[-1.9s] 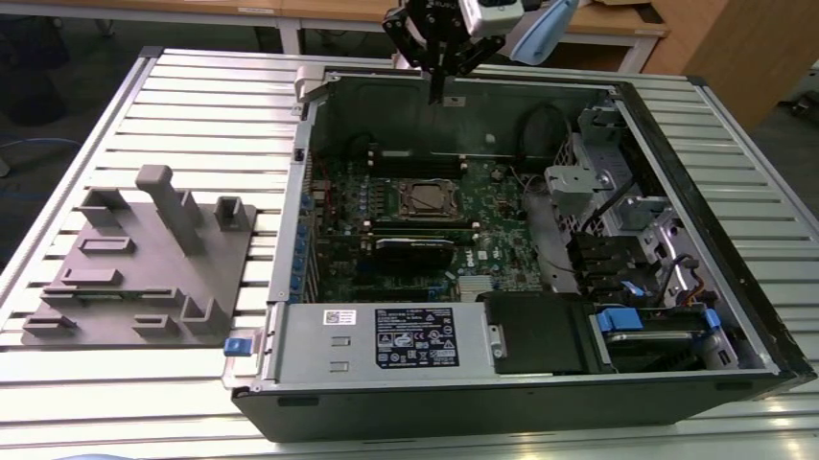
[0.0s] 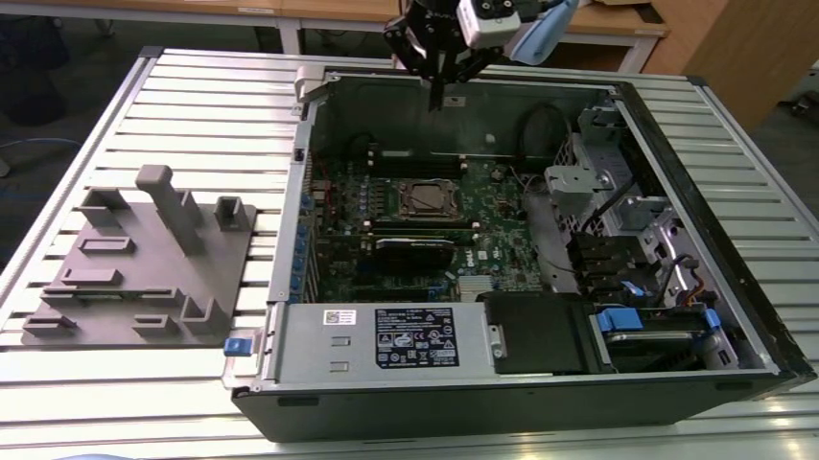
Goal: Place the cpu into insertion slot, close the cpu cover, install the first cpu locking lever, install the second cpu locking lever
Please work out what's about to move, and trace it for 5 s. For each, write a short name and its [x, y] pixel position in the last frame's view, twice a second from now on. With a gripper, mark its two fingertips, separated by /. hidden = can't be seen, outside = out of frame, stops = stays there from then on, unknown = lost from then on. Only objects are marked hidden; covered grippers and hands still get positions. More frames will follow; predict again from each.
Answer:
gripper: [435, 108]/[435, 108] [435, 112]/[434, 112] [434, 116]/[434, 116] [434, 116]/[434, 116] [434, 119]/[433, 119] [433, 119]/[433, 119] [433, 122]/[433, 122] stops

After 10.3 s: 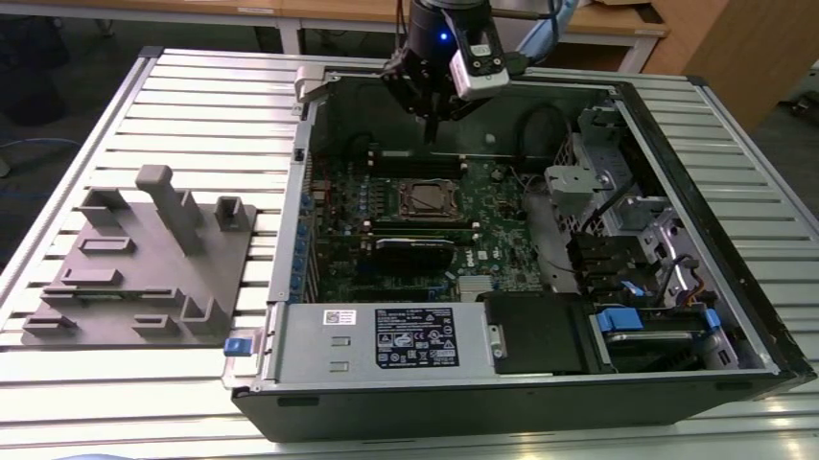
gripper: [430, 142]/[430, 142] [430, 146]/[430, 146] [430, 150]/[430, 150] [430, 154]/[430, 154] [430, 158]/[429, 158] [429, 161]/[429, 161] [429, 166]/[429, 166] [429, 167]/[429, 167] [428, 172]/[428, 172] stops

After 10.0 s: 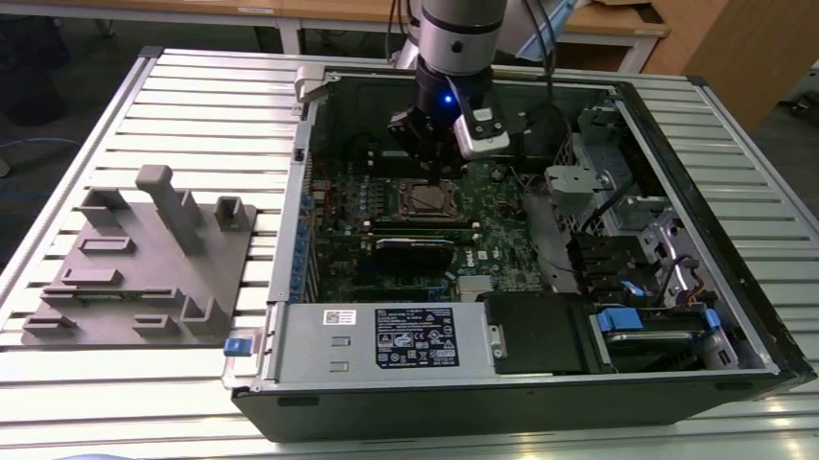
gripper: [434, 184]/[433, 184] [434, 186]/[434, 186] [434, 192]/[434, 192] [434, 194]/[434, 194] [432, 196]/[432, 196] [432, 196]/[432, 196] [431, 197]/[431, 197] [429, 199]/[429, 199] [425, 200]/[425, 200] stops

